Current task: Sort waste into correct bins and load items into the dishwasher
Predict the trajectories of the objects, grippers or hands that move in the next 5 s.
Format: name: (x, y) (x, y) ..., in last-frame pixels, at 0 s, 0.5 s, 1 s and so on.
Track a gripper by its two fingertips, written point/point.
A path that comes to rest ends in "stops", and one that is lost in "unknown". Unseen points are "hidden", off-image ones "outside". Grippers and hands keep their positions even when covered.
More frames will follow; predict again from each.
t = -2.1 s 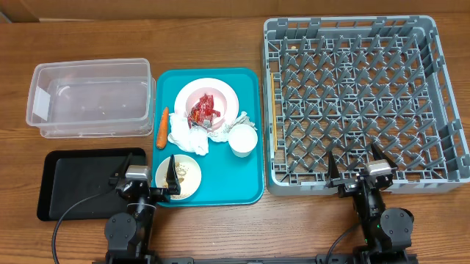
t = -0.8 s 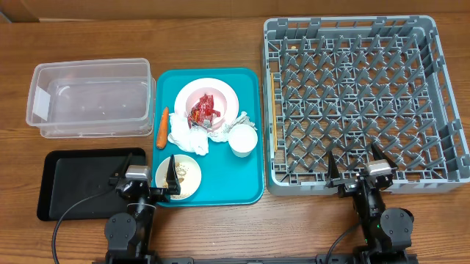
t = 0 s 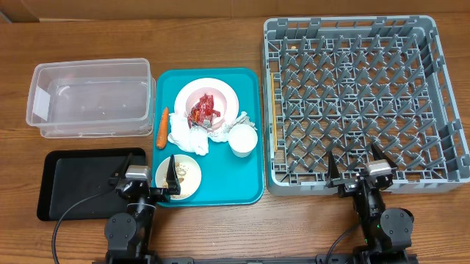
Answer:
red wrapper: (203, 111) (203, 111) (203, 111) (203, 111) (203, 111) (203, 111) (203, 111) (204, 105) (196, 92) (138, 77) (100, 86)
robot's left gripper: (132, 154)/(171, 156) (140, 147)/(180, 157) (134, 126)/(178, 137) (155, 99)/(191, 93) (176, 112)/(202, 104) (181, 106)/(204, 103) (182, 113)/(205, 108) (196, 121)/(196, 121) (190, 92)/(190, 92) (132, 90)/(132, 90) (99, 87)/(99, 86)

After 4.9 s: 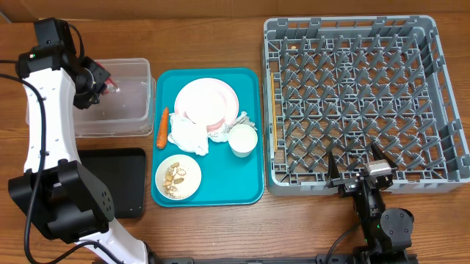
red wrapper: (101, 83) (97, 94) (95, 100) (98, 105) stops
robot's left gripper: (101, 91)/(101, 91) (92, 98)/(92, 98) (83, 101)/(85, 99) (87, 114)/(100, 95) (104, 69)/(126, 42) (151, 57)/(174, 50) (152, 51)/(179, 46) (159, 94)/(185, 77) (162, 125)/(199, 117) (168, 135)/(201, 127) (176, 139)/(207, 131)

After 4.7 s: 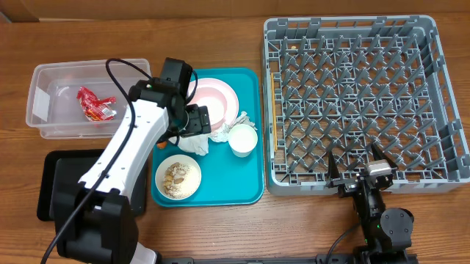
white paper napkin: (188, 135) (188, 135) (188, 135) (188, 136) (189, 137) (189, 137) (189, 137) (189, 138) (185, 126) (158, 94) (117, 85)
robot's left gripper: (171, 135)/(204, 128) (178, 142)/(208, 135) (183, 139)/(205, 134) (186, 140)/(205, 136) (186, 142)/(204, 138) (182, 143)/(201, 139) (182, 144)/(201, 140) (186, 147)/(196, 146) (188, 134)/(188, 134) (167, 81)/(167, 81) (115, 86)/(115, 86)

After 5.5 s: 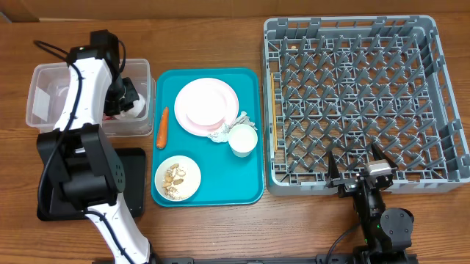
robot's left gripper: (117, 114)/(125, 111) (106, 106)/(126, 96) (148, 105)/(172, 92) (188, 105)/(215, 98) (220, 119)/(229, 118) (208, 127)/(218, 126) (202, 128)/(216, 127) (203, 132)/(218, 130) (202, 134)/(221, 132) (206, 135)/(216, 134) (210, 137)/(210, 137)

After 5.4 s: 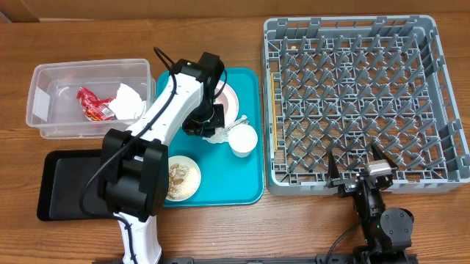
twisted crumpled white tissue: (224, 131) (224, 131) (224, 131) (223, 130) (222, 128) (221, 127) (213, 131) (196, 141) stops
robot's left gripper: (209, 135)/(209, 135) (197, 134)/(214, 133) (198, 136)/(215, 135) (203, 138)/(215, 137) (207, 145)/(207, 145) (209, 125)/(209, 125) (192, 127)/(192, 127) (182, 125)/(187, 124) (182, 142)/(200, 141) (194, 147)/(210, 148) (196, 149)/(212, 149)

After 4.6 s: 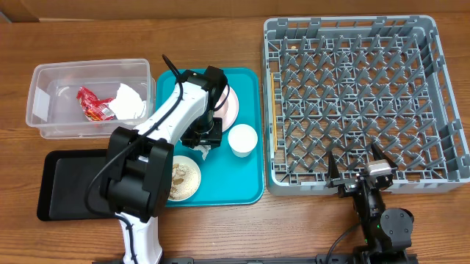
twisted crumpled white tissue: (196, 143) (196, 144) (195, 137) (191, 101) (151, 75) (100, 72) (100, 83) (95, 93) (93, 98) (91, 102) (90, 105)
robot's left gripper: (194, 147)/(211, 147) (198, 152)/(208, 152) (201, 154)/(201, 154) (209, 103)/(209, 103) (140, 62)/(140, 62) (101, 69)/(103, 67) (99, 81)/(101, 79) (90, 101)/(100, 87) (105, 91)/(115, 78) (144, 102)/(160, 89) (195, 131)/(218, 128)

